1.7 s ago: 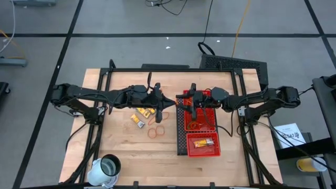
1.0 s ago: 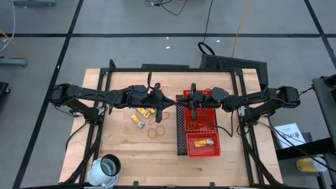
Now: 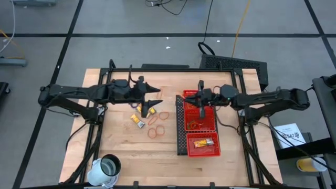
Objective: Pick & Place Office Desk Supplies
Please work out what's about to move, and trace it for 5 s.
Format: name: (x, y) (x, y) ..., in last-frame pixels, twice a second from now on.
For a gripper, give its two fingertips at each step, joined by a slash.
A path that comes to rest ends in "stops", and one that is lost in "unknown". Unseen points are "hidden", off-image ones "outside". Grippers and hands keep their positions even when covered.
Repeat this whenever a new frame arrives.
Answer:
orange rubber band: (183, 98) (189, 99) (194, 99) (196, 101) (196, 101) (198, 98) (200, 99) (202, 102) stops
robot's left gripper: (161, 91)/(163, 101) (160, 87)/(163, 96) (160, 88)/(163, 95) (161, 90)/(165, 97) (162, 89)/(165, 97) (161, 90)/(165, 97) (161, 90)/(165, 98) (161, 90)/(165, 98) (148, 89)/(152, 96) (141, 101)/(146, 106) (141, 102)/(147, 107)
robot's right gripper: (183, 99)/(183, 99) (198, 100)/(198, 100) (197, 103)/(197, 103) (197, 104)/(197, 103) (197, 106)/(197, 101) (198, 101)/(199, 94) (198, 103)/(199, 96) (200, 101)/(201, 94) stops

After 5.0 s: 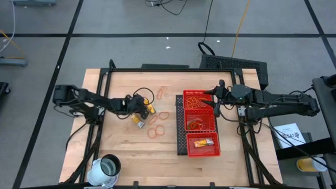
yellow hair tie: (144, 104) (146, 103) (147, 99) (152, 96) (159, 98) (163, 101) (174, 105) (185, 108) (188, 110) stops
robot's left gripper: (141, 102)/(147, 107) (142, 104)/(145, 106) (146, 103)/(146, 103) (150, 98)/(150, 98) (159, 98)/(160, 98) (162, 100)/(162, 100) (166, 99)/(166, 99) (183, 106)/(183, 106) (189, 108)/(189, 109) (188, 108)/(188, 108) (186, 100)/(187, 107)
robot's right gripper: (202, 100)/(203, 93) (201, 101)/(202, 94) (200, 101)/(202, 94) (200, 101)/(202, 94) (199, 98)/(201, 92) (198, 99)/(199, 92) (196, 103)/(196, 96) (192, 107)/(191, 100) (190, 112)/(188, 105) (189, 110)/(189, 109) (190, 109)/(190, 108)

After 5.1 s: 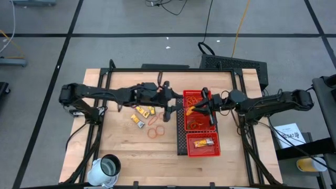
yellow hair tie: (190, 111) (197, 118) (200, 120) (200, 120) (193, 119) stops
purple hair tie: (134, 104) (134, 104) (134, 104) (134, 104) (134, 104) hidden hidden hidden hidden hidden (162, 93)
robot's left gripper: (184, 97)/(185, 107) (168, 91)/(170, 102) (152, 88)/(156, 96) (153, 89)/(157, 97) (152, 89)/(157, 97) (142, 96)/(148, 103) (133, 103)/(142, 105) (132, 102)/(141, 104) (135, 104)/(139, 104) (141, 101)/(141, 101) (158, 93)/(158, 93)
robot's right gripper: (191, 109)/(191, 108) (198, 115)/(198, 115) (200, 119)/(200, 118) (201, 119)/(200, 117) (201, 122)/(200, 115) (201, 122)/(200, 115) (201, 122)/(199, 115) (201, 122)/(200, 115) (201, 122)/(200, 115) (201, 121)/(200, 115) (199, 115)/(199, 108)

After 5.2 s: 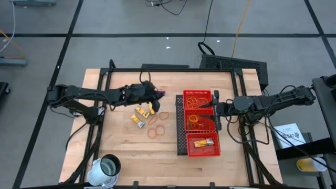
purple hair tie: (162, 93) (166, 101) (169, 102) (174, 103) (177, 106) (177, 106) (177, 106) (181, 107) (187, 109) (195, 114) (200, 118)
robot's left gripper: (164, 93)/(165, 94) (172, 103)/(172, 104) (174, 102)/(174, 103) (181, 105)/(181, 105) (182, 107)/(182, 107) (182, 106)/(182, 108) (182, 107)/(182, 108) (182, 107)/(182, 108) (178, 101)/(179, 110) (166, 93)/(169, 102) (167, 94)/(170, 103)
robot's right gripper: (199, 115)/(199, 108) (199, 115)/(199, 108) (196, 114)/(195, 107) (183, 113)/(183, 106) (182, 109)/(182, 103) (178, 109)/(178, 102) (179, 106)/(179, 103) (178, 105)/(178, 105) (182, 104)/(182, 104) (201, 114)/(201, 114) (204, 120)/(203, 116)

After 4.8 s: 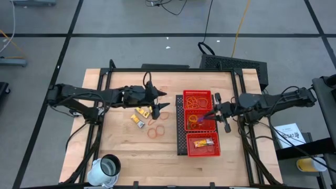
yellow glue tube with green cap: (151, 108) (151, 108) hidden hidden (151, 108) (153, 109) (161, 111) (169, 114) (170, 122) (171, 121) (174, 122)
robot's left gripper: (167, 94)/(170, 103) (165, 95)/(168, 104) (154, 101)/(160, 107) (149, 105)/(156, 108) (148, 109)/(155, 112) (150, 109)/(153, 111) (158, 96)/(161, 99) (170, 114)/(170, 117) (170, 123)/(170, 126) (171, 122)/(171, 124) (173, 122)/(173, 125)
robot's right gripper: (204, 118)/(204, 117) (204, 122)/(202, 114) (204, 122)/(202, 114) (204, 121)/(202, 114) (204, 121)/(202, 114) (204, 121)/(202, 114) (199, 117)/(198, 109) (189, 118)/(189, 110) (179, 120)/(179, 112) (177, 121)/(177, 113) (177, 122)/(176, 114)

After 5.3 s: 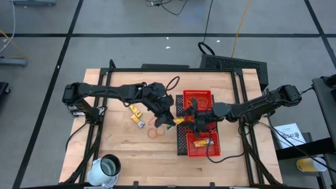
yellow glue tube with green cap: (176, 123) (176, 120) (175, 119) (176, 120) (176, 121) (177, 122) (177, 120) (182, 125) (195, 137) (207, 149) (206, 150)
robot's left gripper: (175, 122)/(175, 124) (175, 119)/(175, 122) (176, 119)/(175, 122) (175, 120)/(174, 124) (176, 122)/(175, 125) (176, 121)/(175, 124) (178, 118)/(176, 124) (172, 96)/(171, 106) (163, 82)/(165, 92) (161, 81)/(163, 89) (159, 96)/(161, 104)
robot's right gripper: (177, 124)/(177, 116) (177, 122)/(177, 121) (177, 120)/(177, 118) (178, 123)/(177, 116) (178, 122)/(178, 114) (178, 124)/(178, 118) (178, 122)/(178, 120) (187, 121)/(187, 119) (212, 137)/(211, 135) (210, 143)/(208, 137) (213, 141)/(210, 133)

